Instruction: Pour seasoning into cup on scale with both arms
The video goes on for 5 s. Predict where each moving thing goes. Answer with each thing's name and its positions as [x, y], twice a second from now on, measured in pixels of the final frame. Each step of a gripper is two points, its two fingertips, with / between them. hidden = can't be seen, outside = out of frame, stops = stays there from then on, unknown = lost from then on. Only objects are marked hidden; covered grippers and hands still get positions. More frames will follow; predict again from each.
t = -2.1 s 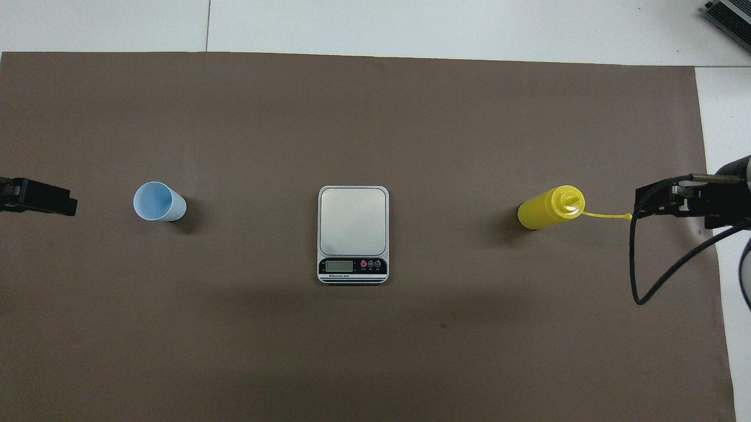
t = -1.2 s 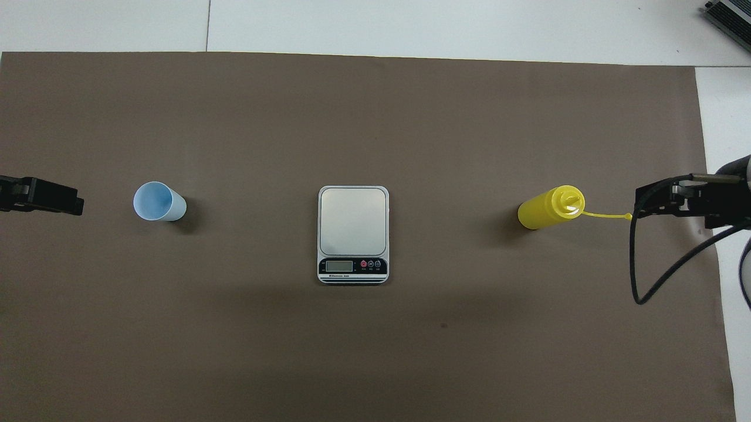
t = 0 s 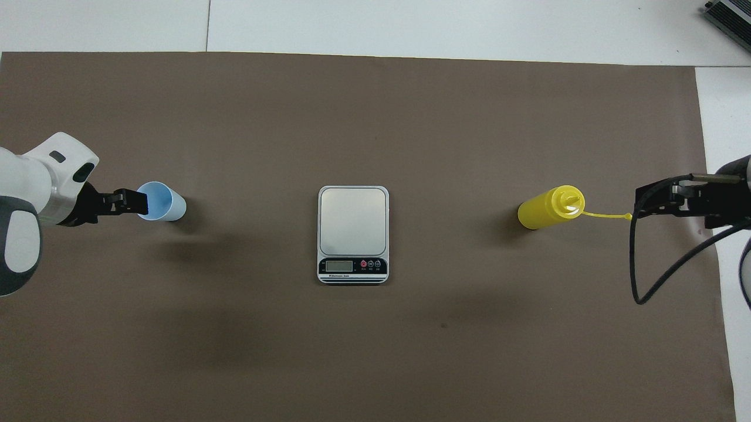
light blue cup: [160, 202] [160, 202] [160, 204] [158, 212] [135, 195] [185, 197] [281, 195] [339, 206] [347, 211] stops
robot's left gripper: [140, 207]/[92, 215] [154, 209]/[110, 220] [164, 209]/[127, 218] [149, 213]/[146, 213] [123, 196]/[120, 196] [165, 197]/[162, 197] [273, 196]/[270, 197] [328, 210]/[326, 211] [333, 215]/[331, 215] [329, 208]/[326, 209] [336, 211]/[332, 211]
robot's right gripper: [707, 219]/[640, 210] [707, 219]/[640, 210] [707, 219]/[640, 210] [707, 219]/[640, 210] [707, 219]/[640, 210] [707, 219]/[640, 210] [707, 219]/[640, 210] [704, 221]/[637, 214] [707, 229]/[641, 229] [704, 233]/[642, 237] [704, 231]/[658, 250]

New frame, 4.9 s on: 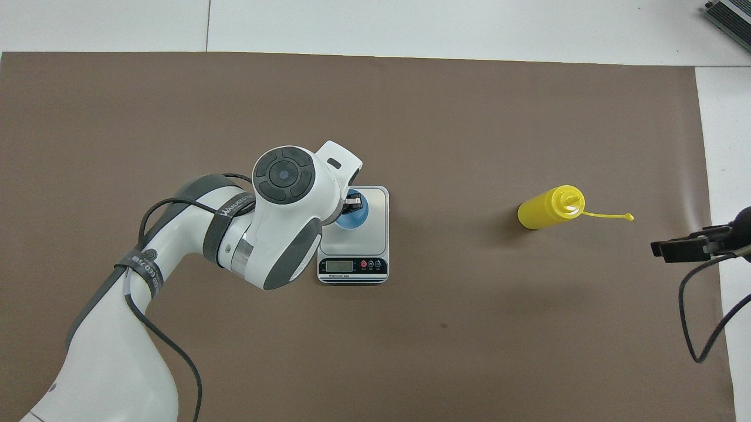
yellow squeeze bottle: [550, 207] [550, 207] [550, 207] [550, 207] [550, 207] [550, 207] [548, 203] [533, 178] [483, 160] [459, 157] [464, 149]
robot's left gripper: [334, 210]/[332, 211] [345, 206]/[316, 211] [295, 182]/[246, 190] [206, 183]/[151, 182] [141, 191]/[81, 188] [94, 189]/[27, 184] [98, 194]/[33, 187] [97, 191]/[33, 189] [91, 193]/[25, 191] [89, 199]/[22, 196] [88, 199]/[21, 197]
robot's right gripper: [708, 233]/[658, 247] [689, 230]/[655, 257] [654, 225]/[632, 259] [620, 216]/[602, 250] [579, 211]/[563, 245] [552, 194]/[536, 229] [543, 181]/[528, 212] [524, 155]/[513, 175] [476, 140]/[463, 160] [440, 148]/[430, 165] [444, 135]/[437, 153]

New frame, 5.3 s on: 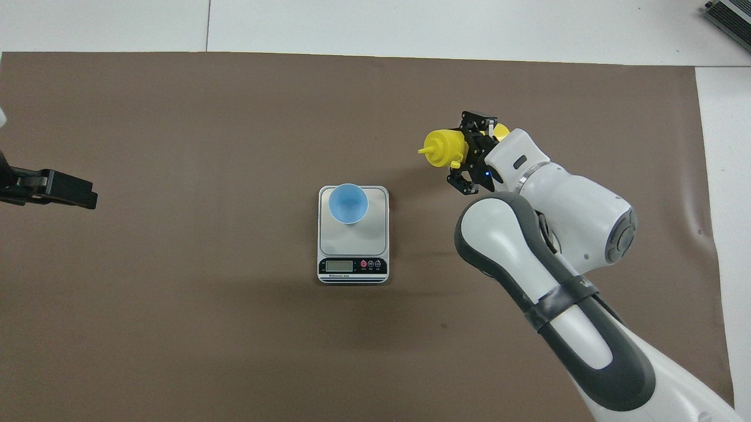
yellow squeeze bottle: [467, 144] [472, 137] [465, 141] [450, 148] [430, 157] [421, 161] [415, 164] [411, 165] [412, 163] [426, 156] [457, 142]
robot's left gripper: [88, 199]/[21, 197] [73, 198]/[5, 197] stops
robot's right gripper: [450, 129]/[445, 148] [451, 122]/[451, 143] [449, 127]/[450, 147] [430, 136]/[433, 155] [414, 144]/[419, 163] [405, 150]/[414, 167] [400, 155]/[411, 171] [395, 158]/[406, 173] [396, 156]/[407, 172] [403, 146]/[413, 163] [432, 127]/[440, 147]

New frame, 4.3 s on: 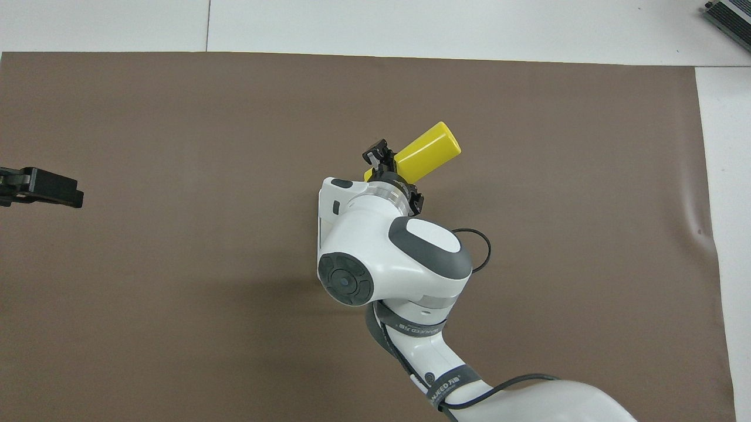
yellow squeeze bottle: [414, 161] [445, 147] [477, 140] [507, 151] [529, 158] [542, 162] [547, 165] [545, 171] [547, 179] [552, 184] [560, 186]
robot's right gripper: [398, 153]/[409, 169] [420, 131]/[429, 149] [455, 128]/[458, 149] [492, 141]/[488, 161] [514, 148]/[507, 167] [523, 154]/[514, 170] [533, 153]/[524, 170] [529, 156]/[521, 173] [535, 164]/[528, 181] [544, 162]/[531, 189] [570, 162]/[551, 200]

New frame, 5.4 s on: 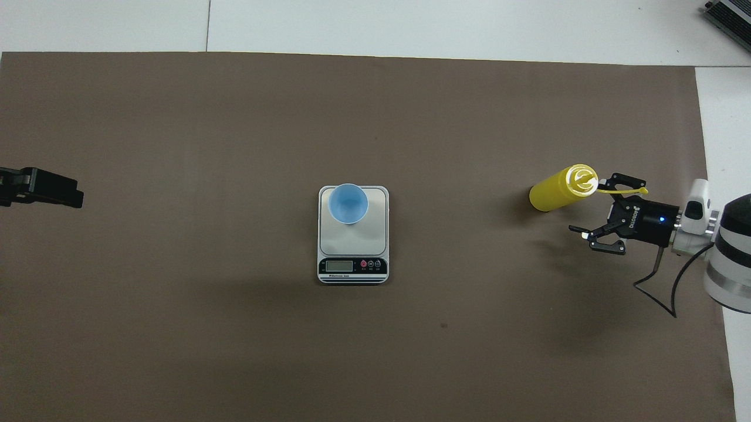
robot's right gripper: [585, 184]/[572, 224] [634, 189]/[622, 232] [694, 180]/[676, 227] [686, 181]/[656, 222] [680, 186]/[623, 200] [678, 168]/[612, 166] [695, 201]/[630, 191] [701, 203]/[638, 194] [696, 203]/[631, 196] [703, 204]/[638, 196] [709, 204]/[643, 196]

